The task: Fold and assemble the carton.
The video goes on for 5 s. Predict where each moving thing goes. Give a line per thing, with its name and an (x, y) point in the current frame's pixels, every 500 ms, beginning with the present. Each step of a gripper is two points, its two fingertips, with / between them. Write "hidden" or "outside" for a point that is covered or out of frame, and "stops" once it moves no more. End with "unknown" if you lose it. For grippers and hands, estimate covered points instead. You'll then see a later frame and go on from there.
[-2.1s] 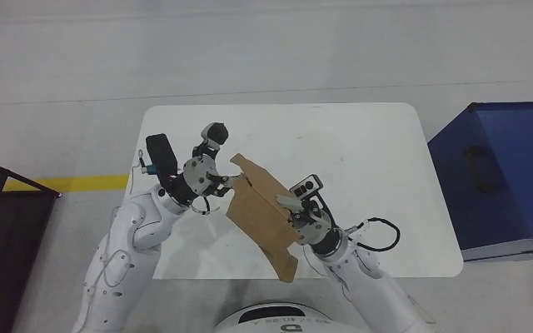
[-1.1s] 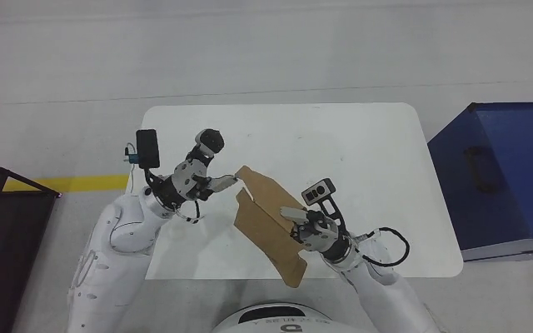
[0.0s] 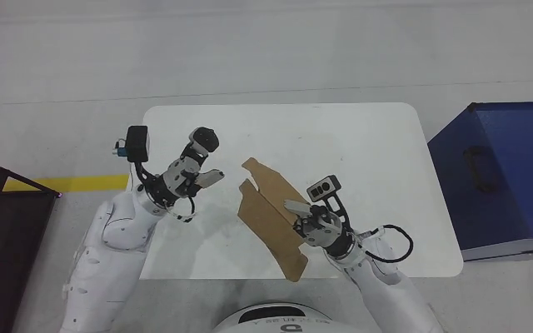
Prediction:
robot's left gripper: (212, 131)/(223, 175) (247, 151)/(255, 197) (225, 131)/(226, 164) (214, 150)/(186, 140) (234, 162)/(183, 144) (256, 166)/(208, 145) (265, 173)/(223, 153) (235, 158)/(192, 144) (268, 157)/(235, 144) (270, 170)/(237, 151) (274, 170)/(249, 154)
robot's right gripper: (283, 201)/(283, 201) (276, 207)/(276, 207) (280, 199)/(280, 199) (272, 217)/(271, 217) (284, 207)/(284, 207) (277, 207)/(277, 207) (280, 208)/(279, 208) (282, 210)/(282, 211) (274, 214)/(274, 214) (276, 208)/(275, 208) (272, 204)/(272, 204)

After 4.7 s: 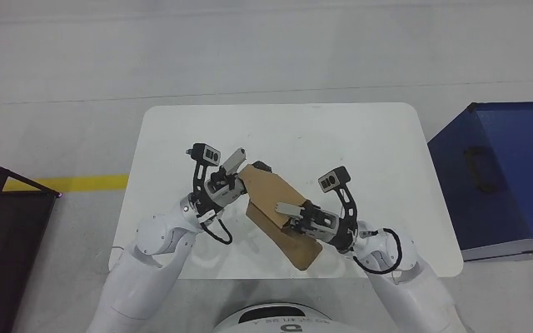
brown cardboard carton: (281, 213) (279, 211) (281, 206) (288, 209) (284, 208) (284, 209) (287, 212) (290, 213) (291, 213) stops
robot's left gripper: (270, 170)/(242, 151) (268, 168)/(243, 151) (265, 168)/(252, 155) (264, 169)/(259, 161) (260, 174)/(258, 167) (265, 181)/(256, 171) (276, 191)/(267, 184) (276, 191)/(269, 184) (275, 192)/(270, 186) (279, 194)/(273, 189) (278, 195)/(273, 191)
robot's right gripper: (274, 205)/(274, 205) (273, 202)/(273, 202) (278, 198)/(278, 198) (280, 197)/(280, 197) (278, 194)/(278, 194) (280, 195)/(280, 196) (288, 200)/(287, 200) stops

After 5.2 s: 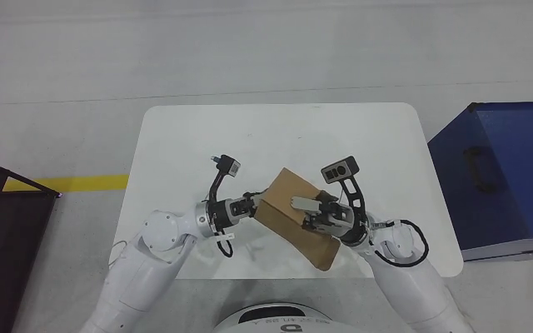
brown cardboard carton: (296, 216) (294, 216) (289, 216) (308, 213) (326, 196) (310, 201) (305, 201) stops
robot's left gripper: (282, 198)/(277, 194) (256, 184)/(248, 178) (229, 173)/(213, 165) (212, 158)/(186, 147) stops
robot's right gripper: (290, 200)/(290, 200) (296, 205)/(296, 205) (293, 201)/(292, 201) (275, 229)/(275, 229) (299, 204)/(299, 204) (272, 196)/(311, 185) (267, 194)/(314, 200) (307, 218)/(330, 237) (319, 215)/(332, 229) (308, 212)/(329, 235) (312, 204)/(333, 229)

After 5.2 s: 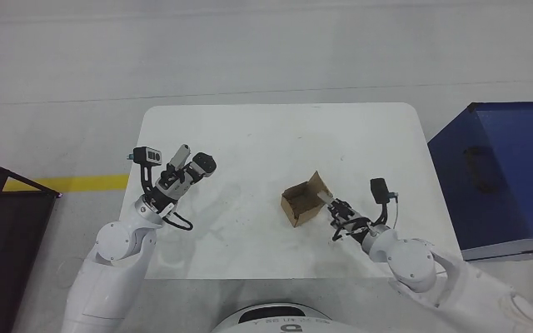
brown cardboard carton: (305, 201) (300, 189) (300, 188) (300, 188) (299, 188) (297, 187) (295, 188) (297, 190) stops
robot's left gripper: (212, 158)/(186, 147) (212, 158)/(186, 147) (212, 158)/(186, 147) (212, 158)/(186, 147) (212, 158)/(186, 147) (212, 158)/(186, 147) (212, 158)/(186, 147) (212, 158)/(186, 147) (212, 158)/(186, 147) (211, 158)/(186, 147) (228, 154)/(262, 168)
robot's right gripper: (319, 191)/(335, 215) (315, 173)/(315, 174) (297, 166)/(305, 174) (324, 185)/(332, 193) (308, 188)/(318, 194) (300, 192)/(311, 197) (307, 195)/(308, 195) (310, 197)/(311, 197) (306, 195)/(316, 197) (292, 181)/(325, 200) (315, 172)/(319, 189)

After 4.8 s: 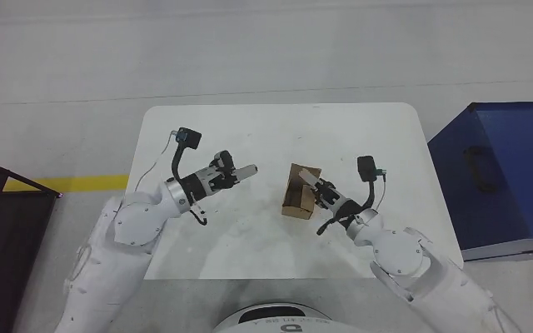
brown cardboard carton: (300, 193) (300, 193) (300, 193) (302, 195) (299, 196) (291, 186) (291, 183) (291, 182) (291, 186) stops
robot's left gripper: (230, 158)/(257, 169) (235, 180)/(270, 203) (256, 183)/(280, 198) (265, 181)/(293, 198) (287, 194)/(287, 194) (273, 175)/(288, 185) (234, 177)/(263, 209) (240, 184)/(270, 216) (230, 182)/(262, 210) (224, 178)/(257, 206) (234, 160)/(270, 185)
robot's right gripper: (301, 170)/(319, 191) (321, 169)/(324, 189) (315, 182)/(321, 202) (314, 182)/(321, 202) (314, 182)/(321, 202) (315, 181)/(321, 202) (327, 146)/(335, 163) (290, 121)/(315, 131) (267, 146)/(294, 164) (270, 168)/(299, 185) (271, 172)/(298, 190)

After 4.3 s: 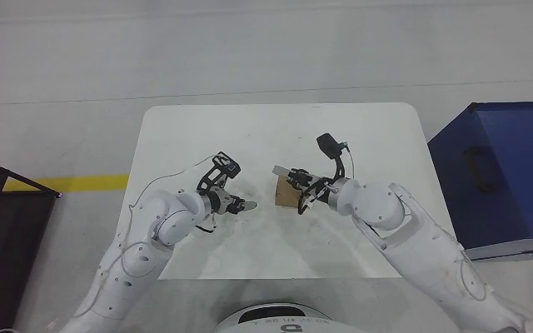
robot's left gripper: (224, 179)/(257, 206) (228, 168)/(263, 194) (257, 154)/(288, 184) (269, 155)/(299, 186) (271, 155)/(299, 188) (270, 157)/(298, 189) (268, 155)/(296, 187) (250, 135)/(283, 162) (208, 155)/(245, 176) (201, 159)/(238, 179) (201, 158)/(238, 177)
robot's right gripper: (272, 168)/(301, 185) (270, 170)/(298, 189) (271, 176)/(298, 193) (291, 173)/(320, 189) (291, 210)/(333, 214) (274, 209)/(316, 209) (288, 198)/(322, 204) (284, 191)/(323, 194) (276, 192)/(321, 173) (275, 197)/(304, 171) (284, 188)/(301, 173)

